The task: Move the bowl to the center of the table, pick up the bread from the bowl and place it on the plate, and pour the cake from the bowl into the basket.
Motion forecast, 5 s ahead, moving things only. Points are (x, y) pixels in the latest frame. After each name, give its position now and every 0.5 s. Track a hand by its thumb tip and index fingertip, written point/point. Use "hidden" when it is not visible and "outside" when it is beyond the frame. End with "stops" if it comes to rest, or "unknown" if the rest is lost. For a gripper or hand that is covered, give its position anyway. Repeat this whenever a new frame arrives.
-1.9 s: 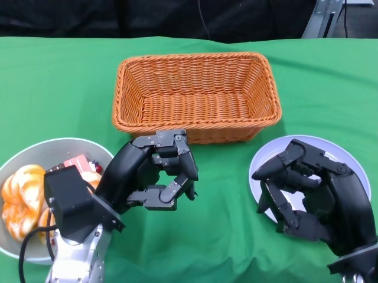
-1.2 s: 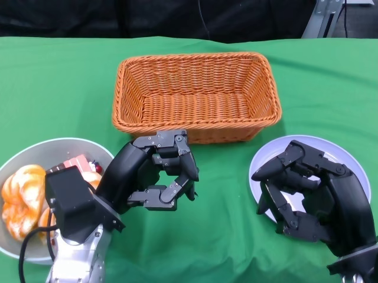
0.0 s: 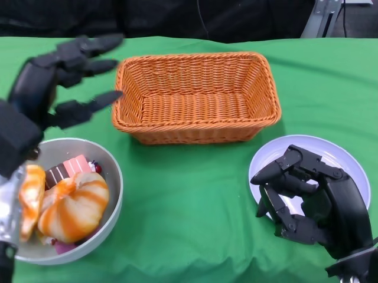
grey bowl: (57, 201) (57, 201) (57, 201) (57, 201) (57, 201) (59, 202) (68, 206) (85, 216) (93, 217) (100, 218) (108, 219)
ring-shaped bread: (24, 202) (24, 202) (24, 202) (24, 202) (24, 202) (25, 202) (37, 205) (57, 212) (66, 210) (74, 209) (84, 207)
ring-shaped bread: (73, 208) (73, 208) (73, 208) (73, 208) (73, 208) (75, 208) (85, 214) (104, 227) (110, 229) (117, 231) (123, 233)
pink and brown striped cake: (70, 172) (70, 172) (70, 172) (70, 172) (70, 172) (72, 173) (84, 177) (106, 187) (116, 189) (125, 191) (135, 193)
purple cake: (73, 238) (73, 238) (73, 238) (73, 238) (73, 238) (75, 239) (85, 246) (103, 263) (107, 264) (111, 266) (116, 268)
left robot hand: (121, 93)/(123, 38) (40, 84)/(14, 41) (24, 103)/(2, 67) (2, 130)/(0, 106) outside (13, 178)/(3, 153) (29, 184)/(21, 157) (49, 191)/(46, 160) (61, 187)/(56, 158) (73, 182)/(66, 156) (85, 177)/(77, 155)
right robot hand: (262, 186)/(250, 181) (259, 186)/(247, 180) (257, 187)/(245, 182) (256, 189)/(245, 185) (256, 191)/(244, 187) (256, 193)/(244, 189) (256, 193)/(244, 189) (254, 192)/(243, 188) (250, 194)/(239, 189) (247, 195)/(235, 190) (242, 197)/(230, 192)

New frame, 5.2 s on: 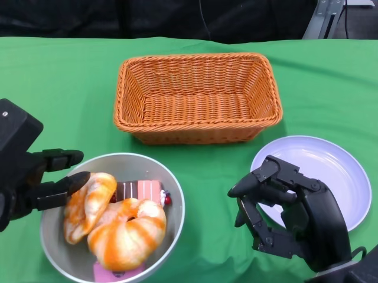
grey bowl: (113, 219) (122, 221) (127, 222) (140, 226) (155, 228) (159, 226) stops
ring-shaped bread: (89, 207) (99, 207) (105, 206) (121, 206) (138, 205) (145, 201) stops
ring-shaped bread: (127, 234) (135, 238) (139, 239) (150, 244) (162, 248) (165, 245) stops
pink and brown striped cake: (140, 194) (151, 198) (157, 200) (173, 207) (189, 214) (194, 216) stops
purple cake: (119, 270) (124, 274) (127, 275) (134, 278) (140, 278) (140, 274) stops
left robot hand: (90, 174)/(83, 155) (100, 170)/(93, 153) (106, 167)/(97, 149) (121, 164)/(113, 144) (134, 156)/(124, 135) (137, 148)/(125, 121) (131, 150)/(120, 121) (123, 145)/(115, 116) (111, 128)/(113, 104) (101, 115)/(112, 97) (101, 118)/(113, 112)
right robot hand: (240, 199)/(228, 194) (241, 199)/(230, 194) (239, 200)/(227, 196) (238, 201)/(227, 197) (236, 203)/(225, 198) (235, 204)/(224, 199) (235, 205)/(224, 200) (238, 205)/(227, 200) (244, 204)/(234, 199) (250, 203)/(241, 195) (253, 198)/(246, 180)

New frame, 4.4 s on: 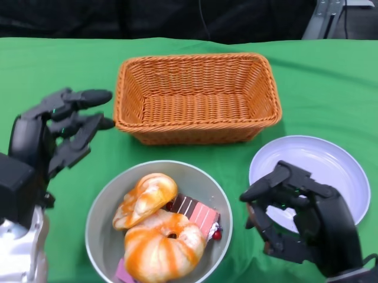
left robot hand: (102, 114)/(112, 94) (101, 118)/(113, 109) (100, 121)/(114, 124) (101, 119)/(114, 120) (102, 117)/(113, 117) (103, 115)/(113, 113) (99, 109)/(108, 107) (94, 104)/(103, 101) (89, 99)/(98, 95) (82, 95)/(92, 91) (79, 93)/(89, 89)
right robot hand: (249, 204)/(240, 198) (253, 199)/(245, 183) (256, 193)/(250, 167) (226, 205)/(214, 169) (197, 216)/(178, 171) (168, 227)/(141, 173) (163, 229)/(137, 184) (159, 232)/(133, 194) (157, 230)/(132, 197) (161, 224)/(135, 191) (158, 221)/(132, 187)

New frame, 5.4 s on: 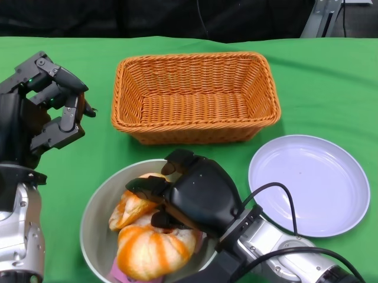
grey bowl: (152, 225) (151, 223) (150, 222) (149, 221) (152, 223) (154, 221) (157, 217) stops
ring-shaped bread: (141, 201) (140, 202) (139, 204) (138, 205) (140, 204) (143, 199) (151, 190) (155, 180) (152, 164) (180, 155) (259, 145)
ring-shaped bread: (157, 245) (156, 244) (155, 242) (154, 241) (157, 243) (159, 242) (159, 235) (159, 233) (157, 229) stops
pink and brown striped cake: (187, 218) (186, 217) (185, 216) (184, 215) (187, 217) (190, 217) (195, 215) stops
purple cake: (136, 271) (135, 268) (134, 266) (132, 264) (134, 266) (135, 264) (135, 254) (133, 251) stops
left robot hand: (78, 93)/(87, 89) (77, 93)/(87, 89) (76, 93)/(86, 90) (76, 93)/(85, 90) (77, 94)/(87, 91) (77, 95)/(87, 92) (77, 98)/(87, 95) (78, 101)/(89, 98) (79, 102)/(90, 100) (80, 104)/(90, 101) (76, 103)/(87, 100)
right robot hand: (151, 221)/(126, 186) (150, 220)/(126, 187) (150, 220)/(125, 189) (149, 219)/(125, 190) (150, 220)/(128, 190) (153, 217)/(133, 187) (160, 209)/(141, 179) (165, 193)/(147, 169) (169, 184)/(149, 161) (198, 176)/(180, 152) (274, 171)/(261, 143)

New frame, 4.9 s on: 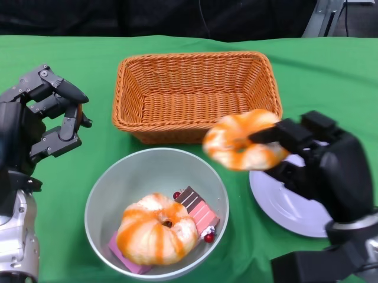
ring-shaped bread: (246, 140) (313, 165) (318, 172) (317, 182) (310, 186) (307, 184) (304, 181) (307, 187) (308, 191) stops
right robot hand: (262, 166)/(248, 138) (321, 190)/(314, 162) (323, 194)/(317, 167) (320, 202)/(314, 177) (311, 215)/(304, 183) (304, 223)/(299, 182) (297, 232)/(294, 181) (297, 237)/(295, 178) (298, 238)/(298, 173) (300, 238)/(302, 166) (302, 238)/(305, 160)

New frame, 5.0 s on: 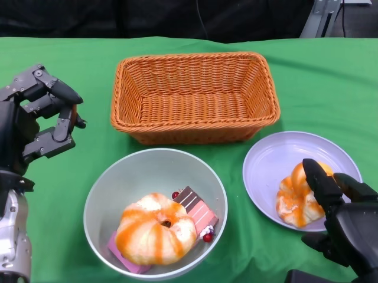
ring-shaped bread: (307, 193) (314, 186) (319, 193) (321, 196) stops
left robot hand: (72, 104)/(82, 101) (74, 107)/(86, 104) (76, 108)/(87, 105) (80, 108)/(91, 106) (85, 109)/(96, 107) (88, 108)/(99, 105) (90, 105)/(100, 101) (92, 105)/(102, 101) (94, 105)/(103, 102) (94, 105)/(104, 101) (96, 104)/(106, 100)
right robot hand: (302, 238)/(305, 160) (306, 229)/(301, 160) (298, 217)/(295, 148) (268, 214)/(257, 142) (222, 217)/(198, 142) (197, 227)/(159, 162) (189, 225)/(152, 171) (179, 222)/(147, 171) (171, 223)/(142, 174) (166, 228)/(139, 182) (164, 229)/(137, 187)

